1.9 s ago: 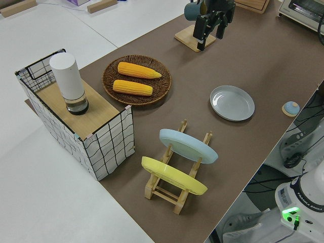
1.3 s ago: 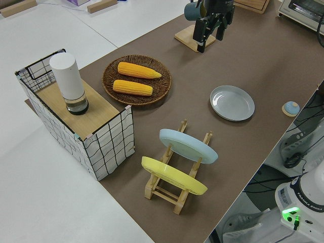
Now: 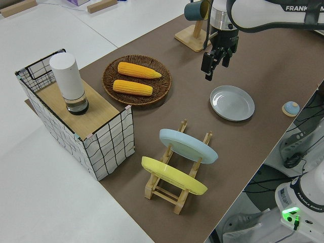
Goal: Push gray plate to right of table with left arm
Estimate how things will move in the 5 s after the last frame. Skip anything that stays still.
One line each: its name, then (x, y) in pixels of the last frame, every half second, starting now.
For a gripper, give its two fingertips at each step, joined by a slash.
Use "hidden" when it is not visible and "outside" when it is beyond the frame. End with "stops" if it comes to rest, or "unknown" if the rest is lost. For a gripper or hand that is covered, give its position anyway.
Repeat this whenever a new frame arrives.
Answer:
gray plate: (232, 103) (232, 103) (232, 103) (232, 103) (232, 103) (232, 103) (232, 104) (231, 104) (234, 104) (240, 100) (246, 95)
black robot gripper: (209, 79)/(225, 66) (215, 99)/(231, 85) (217, 109)/(232, 95) (218, 117)/(233, 103) (218, 120)/(233, 106) (218, 122)/(232, 109) (219, 121)/(229, 112) (221, 121)/(226, 115) (223, 117)/(226, 114) (230, 113)/(232, 110) (236, 108)/(239, 105)

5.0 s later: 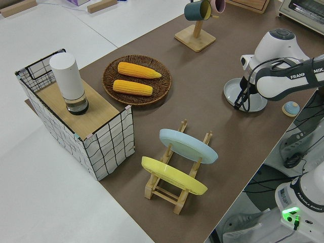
gray plate: (246, 95) (252, 88) (259, 81) (265, 74) (271, 69) (276, 64) (279, 60) (281, 56) (283, 53) stops
black robot gripper: (236, 108)/(239, 105) (245, 101)/(247, 98) (253, 94)/(255, 91) (261, 88)/(263, 85) (267, 82)/(269, 79) (274, 77)/(275, 74) (277, 72)/(279, 70) (280, 68)/(282, 65) (283, 66)/(284, 63) (284, 66)/(285, 63) (285, 68)/(285, 56)

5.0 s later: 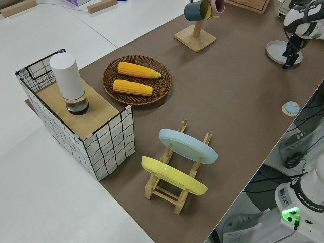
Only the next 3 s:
black robot gripper: (285, 68)/(285, 56) (278, 58)/(279, 47) (268, 46)/(271, 37) (252, 32)/(259, 24) (233, 26)/(244, 19) (208, 33)/(224, 23) (189, 37)/(210, 26)

